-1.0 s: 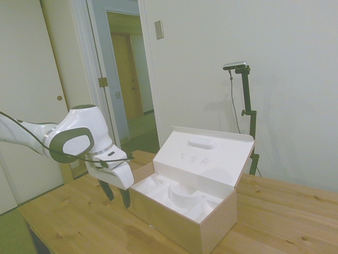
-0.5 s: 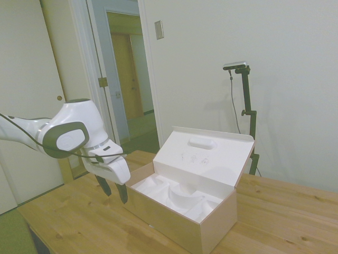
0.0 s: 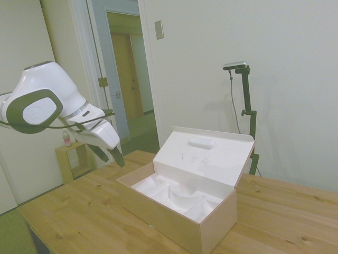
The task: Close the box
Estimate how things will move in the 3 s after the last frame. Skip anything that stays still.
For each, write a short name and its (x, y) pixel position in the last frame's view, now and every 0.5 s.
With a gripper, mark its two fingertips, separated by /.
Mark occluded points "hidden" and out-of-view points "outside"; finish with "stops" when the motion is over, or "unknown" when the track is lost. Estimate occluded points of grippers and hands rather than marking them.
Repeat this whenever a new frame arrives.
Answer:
gripper: (123, 166)/(108, 162) (141, 139)/(125, 137) (161, 109)/(145, 110) (180, 95)/(164, 98) (195, 97)/(179, 100) (207, 110)/(191, 112) (216, 129)/(200, 129)

